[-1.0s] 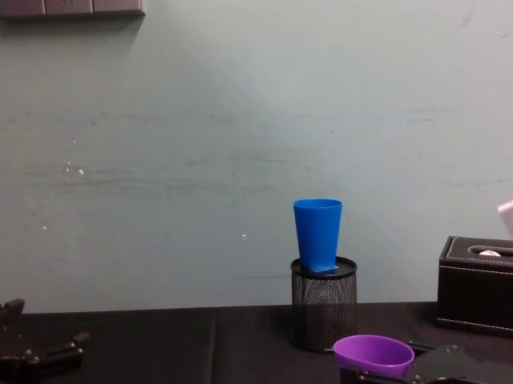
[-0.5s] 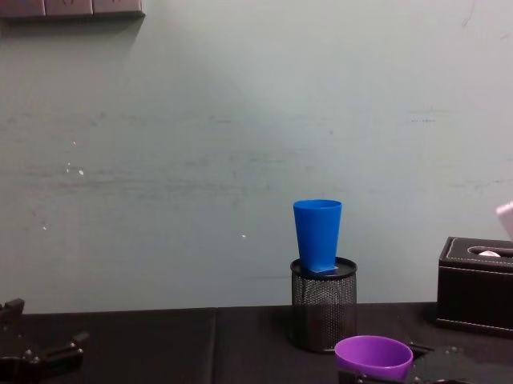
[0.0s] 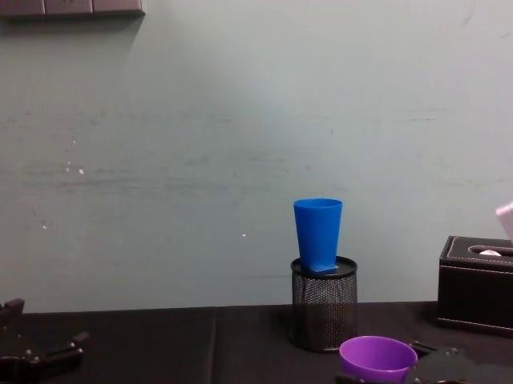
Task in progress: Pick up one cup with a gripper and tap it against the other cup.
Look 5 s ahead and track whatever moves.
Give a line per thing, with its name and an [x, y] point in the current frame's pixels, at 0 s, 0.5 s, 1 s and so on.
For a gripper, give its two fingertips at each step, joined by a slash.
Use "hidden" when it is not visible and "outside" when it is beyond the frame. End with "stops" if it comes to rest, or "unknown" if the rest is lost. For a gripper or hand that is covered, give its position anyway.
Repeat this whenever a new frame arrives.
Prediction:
right gripper: [338, 382]/[392, 348] [340, 355]/[386, 320] [396, 276]/[450, 260] [459, 289]/[511, 274] [459, 294]/[511, 278] stops

